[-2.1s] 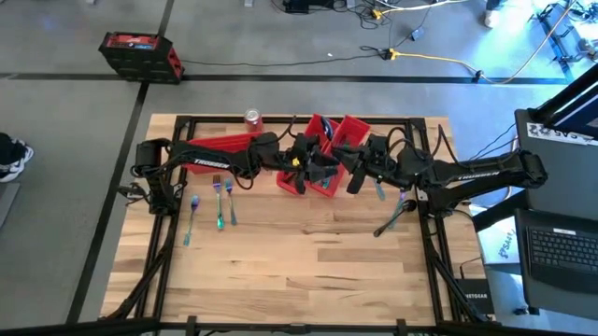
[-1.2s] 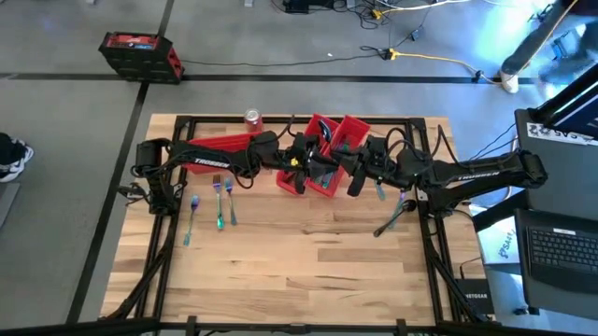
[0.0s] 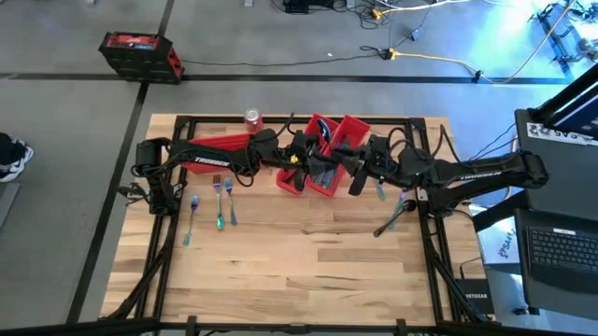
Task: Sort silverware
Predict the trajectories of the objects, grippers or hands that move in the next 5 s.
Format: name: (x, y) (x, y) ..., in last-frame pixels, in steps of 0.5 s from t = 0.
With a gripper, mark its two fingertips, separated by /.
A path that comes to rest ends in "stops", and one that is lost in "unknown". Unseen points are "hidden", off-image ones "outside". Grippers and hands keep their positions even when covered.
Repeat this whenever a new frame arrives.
dark metal spoon: (331, 146) (332, 142) (331, 129) (318, 119) (318, 119) (318, 119) (318, 120) (318, 125) (317, 128) stops
robot's left gripper: (338, 164)/(338, 164) (337, 158)/(337, 159) (334, 136)/(334, 137) (317, 128)/(318, 128) (318, 129)/(318, 130) (318, 129)/(318, 130) (317, 128)/(317, 129) (315, 130)/(315, 130) (313, 139)/(313, 139) stops
robot's right gripper: (332, 152)/(333, 149) (347, 149)/(351, 142) (356, 153)/(359, 147) (356, 158)/(360, 151) stops

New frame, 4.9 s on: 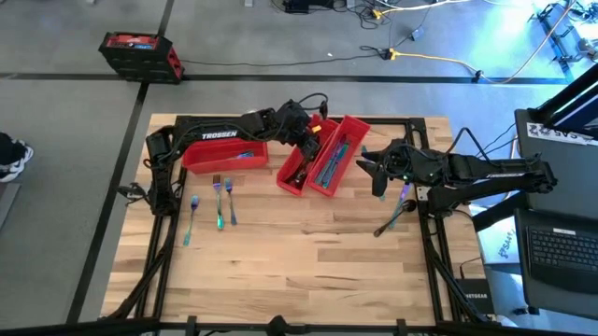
dark metal spoon: (316, 129) (312, 136) (308, 154) (304, 157) stops
robot's left gripper: (312, 138)/(312, 138) (305, 143)/(306, 143) (306, 160)/(307, 161) (305, 157)/(306, 158) (303, 159)/(305, 160) (310, 155)/(312, 156) (329, 141)/(330, 143) (326, 151)/(327, 153) (330, 168)/(330, 171) (332, 171)/(332, 174) (331, 181)/(331, 183)
robot's right gripper: (357, 162)/(361, 155) (357, 162)/(361, 155) (357, 162)/(361, 155) (357, 162)/(361, 155) (357, 162)/(361, 155) (357, 162)/(361, 155) (356, 162)/(360, 157) (347, 181)/(351, 174) (373, 180)/(380, 176) (376, 185)/(383, 182) (374, 189)/(384, 185)

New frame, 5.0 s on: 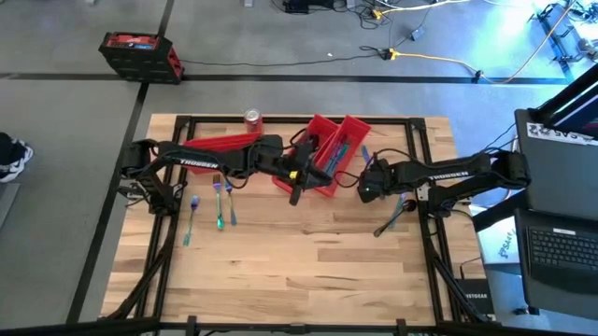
iridescent table knife: (373, 173) (373, 173) (373, 173) (373, 174) (371, 184) (367, 197) (363, 207) stops
robot's right gripper: (375, 188)/(385, 184) (374, 187)/(385, 183) (374, 189)/(381, 186) (376, 191)/(380, 190) (374, 202)/(378, 201) (367, 230)/(370, 228) (361, 221)/(364, 219) (365, 213)/(365, 213) (362, 204)/(362, 204) stops

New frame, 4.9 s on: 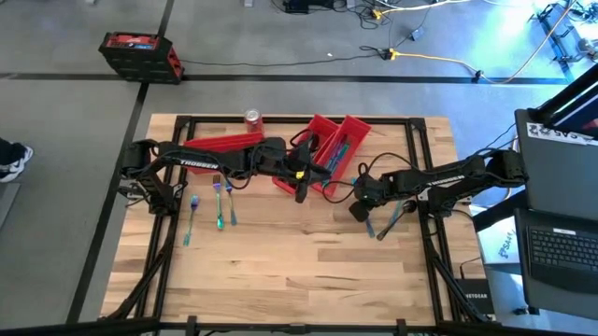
iridescent table knife: (363, 208) (360, 208) (356, 219) (354, 223) (354, 223) (354, 223) (354, 223) (354, 223) (354, 223) (352, 231) (348, 237)
robot's left gripper: (330, 173)/(331, 176) (330, 172)/(331, 174) (330, 171)/(331, 173) (330, 174)/(330, 177) (326, 199)/(325, 202) (328, 220)/(327, 222) stops
robot's right gripper: (361, 201)/(361, 201) (360, 203)/(360, 203) (352, 224)/(352, 224) (346, 240)/(346, 240) (351, 255)/(353, 252) (365, 262)/(370, 246) (364, 244)/(372, 232) (362, 243)/(370, 233) (364, 243)/(368, 237) (365, 242)/(367, 239) (361, 246)/(362, 245)

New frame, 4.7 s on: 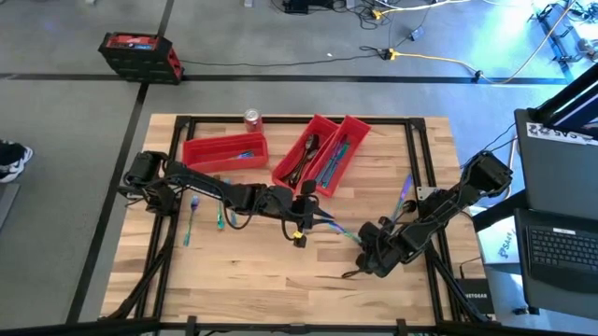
iridescent table knife: (350, 235) (346, 238) (341, 241) (338, 244) stops
robot's left gripper: (333, 218)/(333, 220) (327, 220)/(327, 221) (326, 220)/(326, 221) (324, 223)/(324, 224) (323, 222)/(323, 224) (313, 237)/(313, 241) (313, 236)/(312, 250) (313, 232)/(311, 250) (315, 234)/(313, 251) stops
robot's right gripper: (361, 246)/(362, 244) (361, 247)/(361, 245) (361, 245)/(361, 243) (355, 245)/(355, 245) (349, 253)/(349, 248) (347, 252)/(348, 240) (345, 249)/(349, 238) stops

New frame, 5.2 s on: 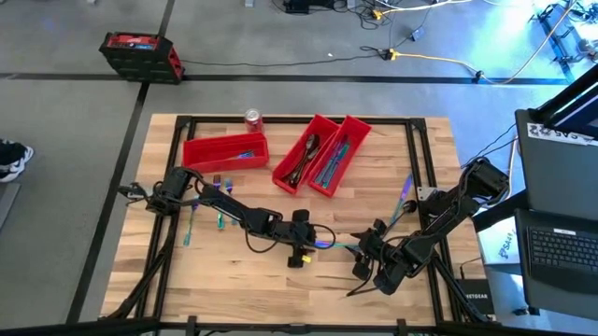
robot's right gripper: (345, 246)/(350, 235) (345, 246)/(350, 236) (345, 246)/(350, 236) (346, 248)/(350, 238) (346, 248)/(350, 238) (345, 246)/(349, 235) (344, 249)/(349, 238) (348, 256)/(352, 244) (353, 261)/(356, 250) stops

